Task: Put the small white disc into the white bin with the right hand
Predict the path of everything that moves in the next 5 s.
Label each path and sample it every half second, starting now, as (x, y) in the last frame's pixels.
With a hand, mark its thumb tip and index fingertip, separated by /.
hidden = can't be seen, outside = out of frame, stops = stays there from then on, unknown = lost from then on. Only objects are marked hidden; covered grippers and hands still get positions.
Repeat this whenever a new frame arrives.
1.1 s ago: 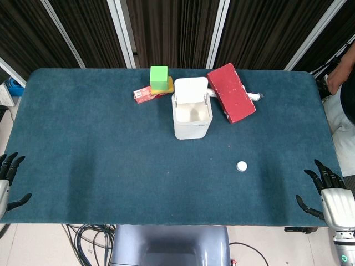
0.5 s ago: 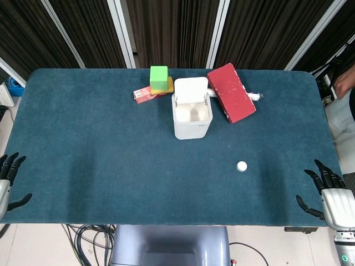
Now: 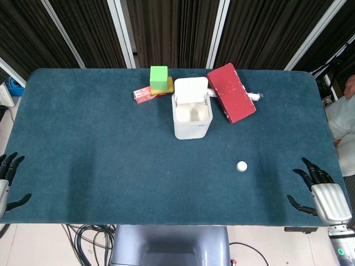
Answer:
small white disc: (242, 166) (242, 166) (242, 166) (242, 166) (241, 166) (240, 161) (233, 143) (216, 110) (198, 104) hidden hidden
right robot hand: (288, 196)/(294, 170) (260, 181)/(260, 157) (245, 175)/(247, 155) (242, 173)/(244, 159) (240, 171)/(244, 160) (240, 166)/(245, 157) (232, 149)/(238, 138) (215, 117)/(220, 104) (197, 112)/(204, 99) (197, 116)/(201, 94) (225, 112)/(232, 89)

